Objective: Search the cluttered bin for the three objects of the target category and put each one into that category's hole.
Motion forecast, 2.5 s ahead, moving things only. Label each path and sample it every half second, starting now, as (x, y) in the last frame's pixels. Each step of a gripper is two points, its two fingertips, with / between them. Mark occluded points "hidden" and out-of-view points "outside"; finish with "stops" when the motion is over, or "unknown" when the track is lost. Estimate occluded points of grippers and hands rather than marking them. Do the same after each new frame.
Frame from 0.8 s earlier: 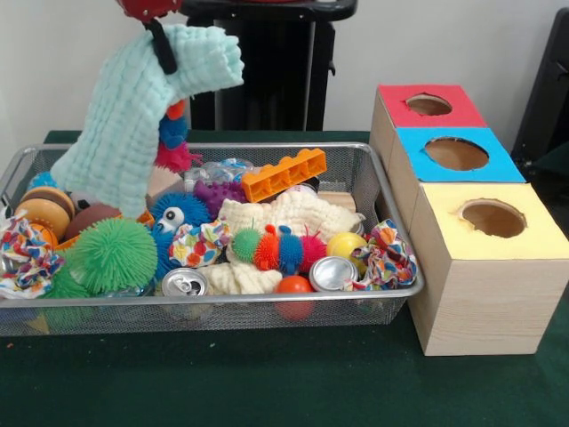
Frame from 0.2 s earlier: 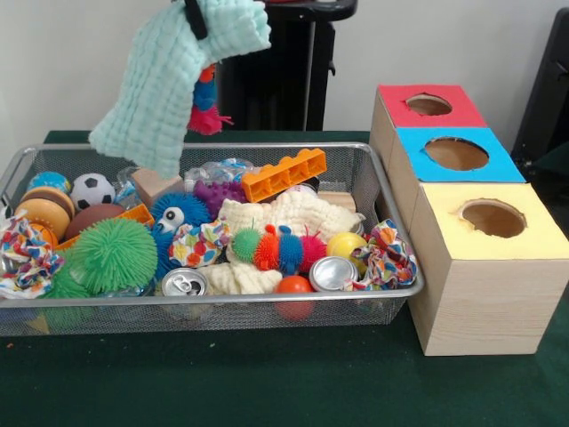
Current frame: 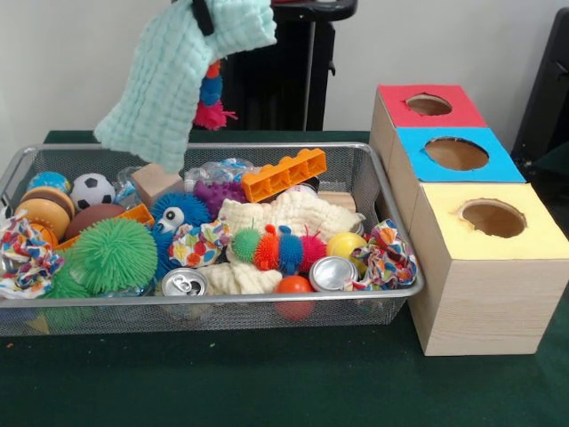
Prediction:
light blue cloth: (174, 74) (200, 64) (213, 50) (223, 28) (233, 8) (221, 4)
multicolored spiky caterpillar toy: (210, 83) (232, 74) (244, 57) (256, 32) (273, 9) (270, 2)
gripper: (207, 28)/(207, 29) (237, 21)/(238, 21) (243, 13)/(244, 13) outside outside outside

